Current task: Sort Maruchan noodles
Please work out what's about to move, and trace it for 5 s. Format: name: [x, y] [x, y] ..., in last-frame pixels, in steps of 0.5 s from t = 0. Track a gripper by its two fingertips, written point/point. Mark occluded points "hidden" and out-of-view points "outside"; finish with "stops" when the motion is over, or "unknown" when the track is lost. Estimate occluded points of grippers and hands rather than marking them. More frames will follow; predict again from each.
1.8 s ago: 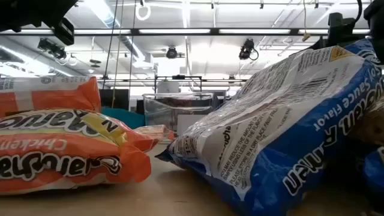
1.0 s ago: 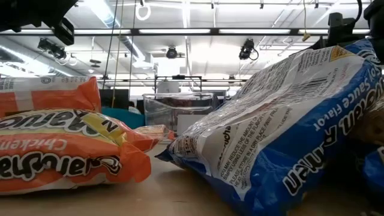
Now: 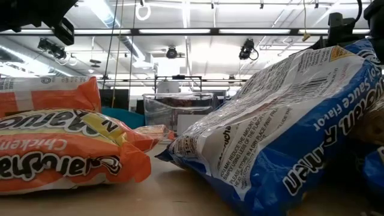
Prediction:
orange Maruchan ramen packet: [41, 103] [41, 103] [41, 103] [41, 103] [41, 103] [41, 103] [43, 103] [47, 102] [51, 101] [63, 96] [81, 89]
left gripper: [71, 44]/[65, 44] [70, 45]/[64, 47] [65, 46]/[53, 49] [35, 67]/[19, 69] [17, 92]/[2, 92] [16, 102]/[2, 102] [15, 103]/[3, 103] [14, 96]/[5, 96] [13, 88]/[7, 88] [31, 78]/[26, 78] [61, 65]/[57, 66]

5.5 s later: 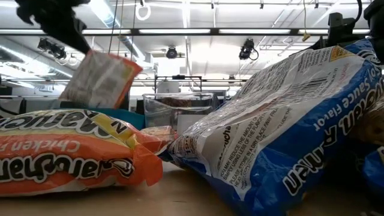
orange Maruchan ramen packet: [78, 152] [78, 152] [78, 152] [78, 152] [78, 152] [78, 152] [78, 152] [78, 152] [80, 151] [82, 52] [95, 78]
left gripper: [91, 53]/[88, 54] [95, 57]/[91, 59] [99, 61]/[95, 63] [99, 68]/[94, 71] [81, 87]/[76, 90] [63, 106]/[58, 109] [56, 120]/[51, 124] [55, 127]/[49, 129] [41, 116]/[36, 118] [65, 5]/[60, 6] [92, 43]/[88, 45]

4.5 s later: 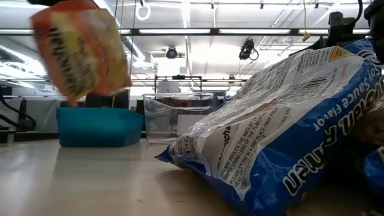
orange Maruchan ramen packet: [82, 52] [95, 78] [108, 100] [114, 104] hidden hidden hidden hidden hidden hidden hidden
left gripper: [65, 5]/[60, 6] [92, 43]/[88, 45] [113, 75]/[109, 77] [109, 81]/[105, 84] [105, 89]/[101, 91] [101, 97]/[96, 99] [96, 106]/[92, 107] [112, 83]/[96, 83] [148, 61]/[122, 57] [203, 68]/[172, 59] [252, 71]/[223, 67]

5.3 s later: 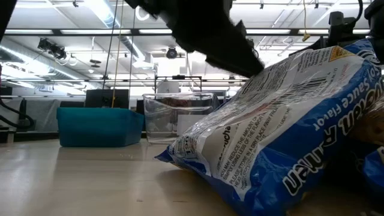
blue Maruchan ramen packet: [276, 128] [271, 134] [253, 76] [199, 35] [193, 75] [196, 97] [194, 106] [194, 111] [193, 114] [192, 120] [190, 117]
left gripper: [262, 74]/[250, 78] [259, 98]/[253, 103] [227, 29]/[221, 35] [191, 14]/[188, 17] [190, 58]/[187, 59] [194, 78]/[191, 80] [195, 86]/[192, 88] [195, 91]/[192, 93] [190, 96]/[187, 98] [186, 104]/[182, 106] [190, 96]/[187, 97]

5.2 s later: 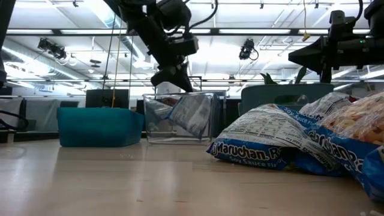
blue Maruchan ramen packet: [190, 115] [194, 109] [194, 118] [194, 120] [199, 118] [196, 117] [191, 115] [187, 116] [185, 118] [180, 128] [179, 130]
left gripper: [193, 92]/[190, 93] [199, 88]/[196, 89] [195, 101]/[191, 102] [194, 104]/[190, 105] [204, 97]/[200, 99] [199, 94]/[196, 96] [196, 91]/[193, 92] [190, 93]/[187, 94] [187, 95]/[182, 96] [187, 83]/[181, 86] [188, 76]/[183, 80]

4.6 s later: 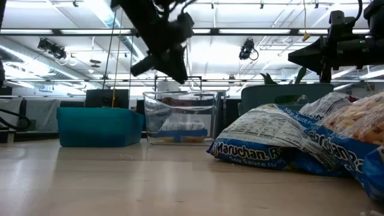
left gripper: [187, 80]/[181, 84] [188, 75]/[183, 80] [189, 69]/[185, 75] [190, 71]/[186, 76] [191, 76]/[187, 80] [193, 82]/[188, 85] [193, 81]/[189, 85] [201, 70]/[196, 73] [210, 55]/[204, 59] [224, 60]/[217, 66] [238, 74]/[229, 83]

